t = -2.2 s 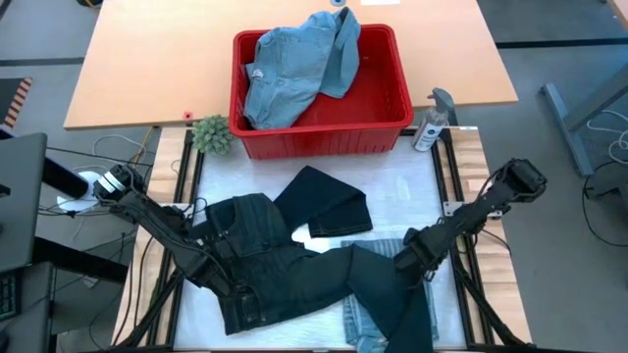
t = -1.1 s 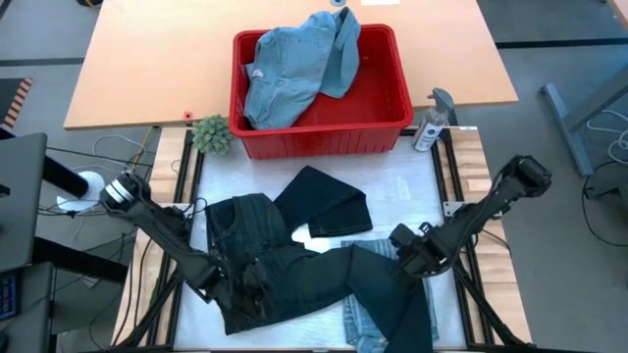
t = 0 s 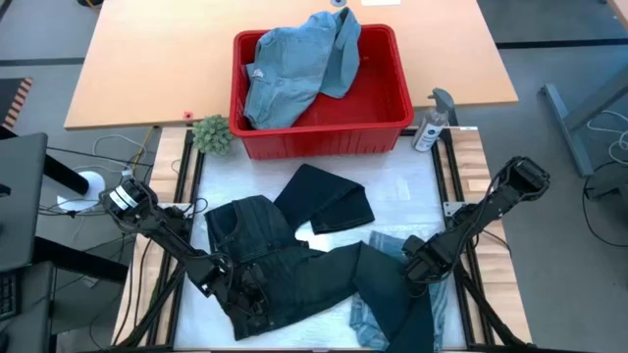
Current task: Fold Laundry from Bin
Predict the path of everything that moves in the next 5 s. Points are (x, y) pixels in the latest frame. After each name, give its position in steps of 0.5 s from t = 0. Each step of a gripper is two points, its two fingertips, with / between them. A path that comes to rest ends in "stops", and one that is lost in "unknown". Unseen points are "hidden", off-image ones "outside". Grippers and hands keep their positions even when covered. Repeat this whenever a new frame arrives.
dark blue jeans: (310, 263) (303, 273) (299, 276) (295, 279) (292, 281) stops
robot's left gripper: (262, 299)/(262, 299) (244, 312)/(244, 312) (241, 303)/(241, 303) (238, 305)/(238, 305) (221, 309)/(221, 309) stops
robot's right gripper: (430, 265)/(430, 265) (445, 259)/(446, 259) (418, 283)/(418, 283) (447, 300)/(448, 300) (436, 284)/(436, 284) (424, 316)/(424, 316) (440, 290)/(440, 290) (425, 333)/(425, 333) (434, 345)/(434, 345) (446, 319)/(446, 319) (420, 341)/(420, 341)

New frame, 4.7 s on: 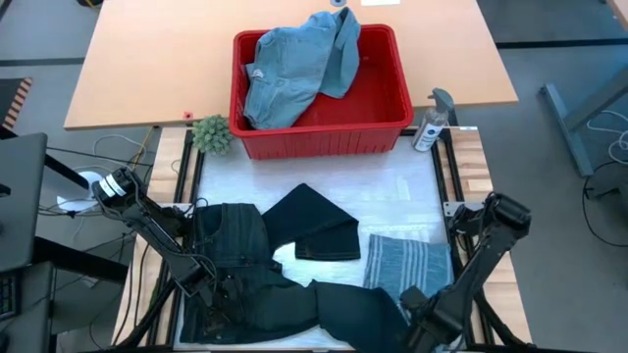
dark blue jeans: (289, 281) (289, 281) (289, 281) (289, 281) (289, 281) (289, 281) (291, 281) (292, 280) (291, 275) (291, 270) (291, 266)
robot's right gripper: (426, 328)/(426, 328) (423, 342)/(423, 342) (446, 328)/(446, 328) (418, 331)/(419, 330) (385, 320)/(400, 313) (382, 317)/(395, 310) (396, 313)/(397, 313) (404, 312)/(405, 311) (396, 257)/(397, 256) (395, 244)/(396, 243) (422, 249)/(423, 249)

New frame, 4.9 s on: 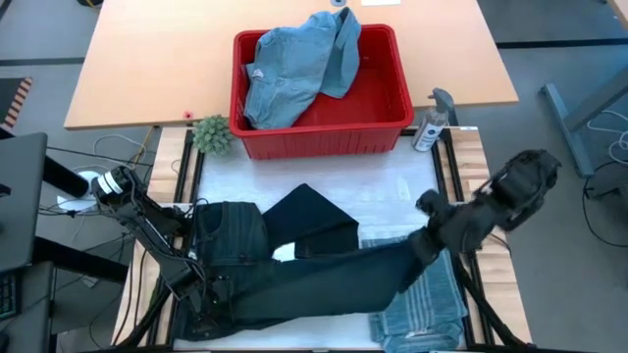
dark blue jeans: (290, 266) (295, 269) (299, 269) (302, 267) (305, 265) stops
robot's left gripper: (211, 307)/(211, 307) (219, 307)/(219, 307) (218, 307)/(218, 307) (217, 308)/(217, 308) (220, 306)/(220, 306) (221, 305)/(221, 305) (223, 304)/(223, 304) stops
robot's right gripper: (415, 246)/(415, 246) (451, 297)/(452, 296) (419, 262)/(421, 259) (421, 265)/(426, 255) (424, 303)/(425, 290) (402, 326)/(404, 311) (399, 316)/(403, 299) (409, 306)/(410, 306) (409, 314)/(409, 314) (406, 320)/(407, 312) (405, 330)/(411, 304)

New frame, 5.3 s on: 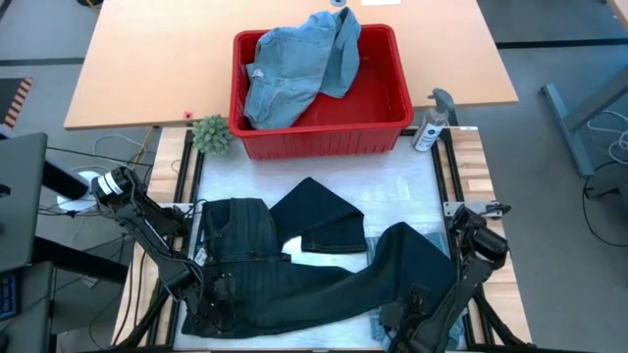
robot's left gripper: (227, 301)/(227, 303) (227, 301)/(227, 303) (227, 301)/(227, 303) (227, 301)/(227, 303) (230, 299)/(230, 301) (229, 300)/(230, 301) (229, 300)/(229, 302) (230, 299)/(230, 301) (230, 299)/(231, 301) (235, 309)/(236, 310) (264, 233)/(265, 235)
robot's right gripper: (408, 320)/(414, 297) (414, 302)/(416, 298) (414, 316)/(414, 315) (416, 298)/(416, 298) (429, 252)/(429, 252) (445, 299)/(446, 299) (495, 317)/(497, 316) (481, 300)/(484, 300) (492, 281)/(495, 279) (487, 282)/(498, 276) (479, 278)/(491, 271)

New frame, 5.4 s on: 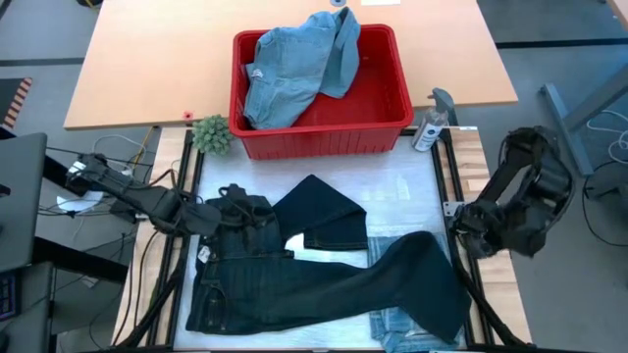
robot's left gripper: (274, 210)/(276, 216) (273, 221)/(276, 226) (281, 238)/(284, 243) (264, 232)/(267, 237) (253, 236)/(257, 241) (242, 251)/(245, 256) (241, 256)/(244, 261) (237, 276)/(241, 281) (238, 277)/(242, 281) (228, 266)/(232, 270) (224, 269)/(228, 272)
robot's right gripper: (472, 258)/(483, 254) (395, 221)/(400, 213) (337, 260)/(338, 247) (290, 264)/(291, 255) (283, 264)/(285, 257) (290, 242)/(292, 233) (291, 241)/(289, 230) (290, 236)/(288, 224) (292, 239)/(291, 228) (302, 229)/(302, 228) (315, 205)/(315, 204)

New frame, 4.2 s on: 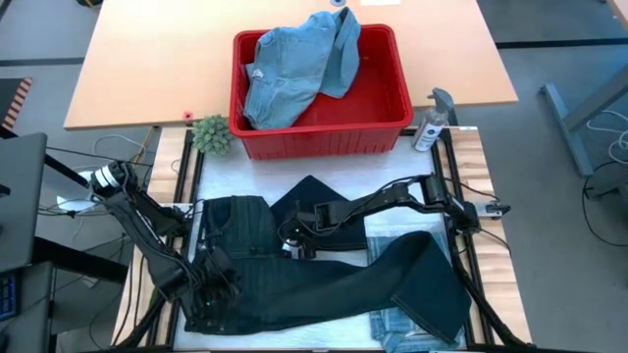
robot's left gripper: (237, 273)/(241, 277) (225, 268)/(229, 271) (224, 269)/(228, 272) (224, 268)/(228, 272) stops
robot's right gripper: (296, 233)/(296, 225) (305, 225)/(305, 224) (328, 192)/(328, 192) (356, 180)/(356, 179) (372, 176)/(373, 175) (396, 172)/(398, 172) (398, 163)/(405, 157) (390, 164)/(396, 154) (364, 233)/(362, 219) (359, 253)/(357, 240) (364, 253)/(363, 241)

